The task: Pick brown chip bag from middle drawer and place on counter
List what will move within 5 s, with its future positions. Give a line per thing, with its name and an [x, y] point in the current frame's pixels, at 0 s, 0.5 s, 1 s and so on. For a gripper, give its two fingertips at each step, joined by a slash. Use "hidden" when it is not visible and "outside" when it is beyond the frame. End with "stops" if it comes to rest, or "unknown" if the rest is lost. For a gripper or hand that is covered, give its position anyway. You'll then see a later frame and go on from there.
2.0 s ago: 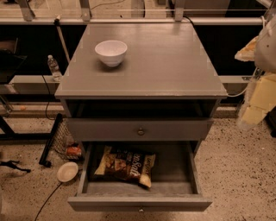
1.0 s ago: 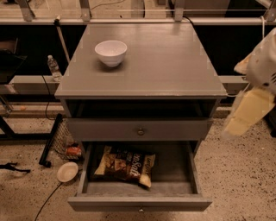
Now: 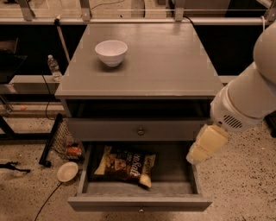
robot gripper with yellow fingers: [190, 161]/[212, 106] [180, 172]/[203, 124] [174, 174]/[198, 131] [172, 179]/[195, 140] [166, 184]/[189, 149] [163, 184]/[186, 150] [155, 185]/[177, 154] [151, 186]/[171, 157] [147, 186]/[166, 157] [142, 185]/[160, 158] [138, 184]/[157, 159]

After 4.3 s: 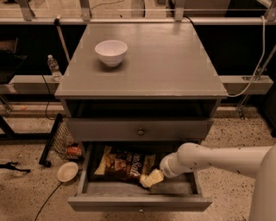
brown chip bag: [126, 165] [126, 165] [126, 165] [126, 165] [124, 166] [123, 166] [122, 166] [122, 167] [126, 163] [129, 161] [130, 164]
robot gripper with yellow fingers: [143, 185]/[162, 158] [140, 184]/[158, 159] [136, 184]/[154, 159] [132, 184]/[150, 160] [131, 183]/[147, 161] [131, 180]/[145, 161] [134, 176]/[143, 164] [136, 172]/[140, 166] [142, 165]/[144, 162] [146, 160]/[148, 158] [146, 163]/[148, 160]

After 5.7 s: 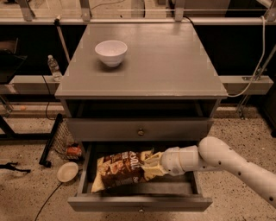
brown chip bag: [124, 170] [123, 168] [123, 162] [124, 156] [123, 152] [123, 146] [123, 136] [122, 131] [122, 131] [125, 131] [128, 128]
robot gripper with yellow fingers: [141, 167]/[144, 162] [141, 165]/[144, 159] [141, 158]/[144, 152] [142, 152]/[144, 146] [142, 147]/[144, 141] [144, 140]/[146, 133] [146, 126]/[148, 120] [148, 118]/[150, 111] [147, 114]/[149, 107] [147, 109]/[149, 102] [147, 103]/[148, 96]

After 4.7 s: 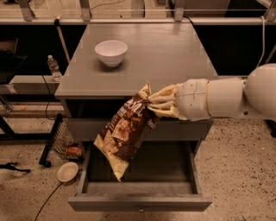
brown chip bag: [128, 130] [129, 126] [132, 114] [136, 95] [142, 85] [148, 81] [155, 72] [161, 65] [159, 66] [154, 74] [151, 82]
robot gripper with yellow fingers: [147, 106]/[149, 100] [146, 101]/[148, 95] [146, 87]/[147, 81] [149, 69]/[150, 63] [154, 59]/[156, 53] [160, 54]/[162, 47] [168, 44]/[170, 38] [174, 36]/[177, 30] [173, 37]/[176, 31] [168, 45]/[177, 24] [165, 58]/[185, 10]

